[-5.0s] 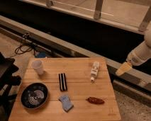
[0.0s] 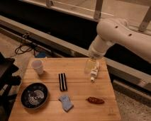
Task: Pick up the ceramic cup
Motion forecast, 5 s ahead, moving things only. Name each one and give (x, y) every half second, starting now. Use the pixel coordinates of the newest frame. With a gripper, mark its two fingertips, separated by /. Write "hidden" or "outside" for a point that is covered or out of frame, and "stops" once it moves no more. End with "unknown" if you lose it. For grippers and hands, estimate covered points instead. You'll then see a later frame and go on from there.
robot's right gripper: (86, 73)/(88, 56) (81, 71)/(83, 54) (70, 69)/(72, 52) (61, 67)/(63, 51) (54, 65)/(55, 49) (49, 63)/(51, 47) (44, 62)/(46, 47) (41, 61)/(43, 46) (38, 64)/(39, 49) (41, 70)/(41, 56) (39, 68)/(39, 55)

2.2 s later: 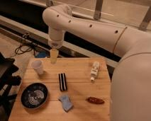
robot's right gripper: (52, 64)/(54, 48) (46, 63)/(48, 47) (43, 62)/(45, 47) (40, 61)/(41, 46) (39, 66)/(39, 52) (40, 70)/(40, 56) (39, 69)/(39, 56) (38, 69)/(38, 56) (37, 70)/(36, 58) (37, 71)/(36, 58) (36, 73)/(35, 61)

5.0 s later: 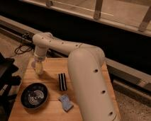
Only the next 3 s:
pale translucent cup: (38, 67) (38, 67) (38, 68) (36, 70) (35, 69) (35, 65) (36, 64)
robot's right gripper: (36, 73)/(35, 61) (35, 78)/(33, 66) (35, 80)/(33, 70) (34, 76)/(33, 72) (33, 72)/(32, 70) (34, 68)/(33, 66) (36, 67)/(35, 65)

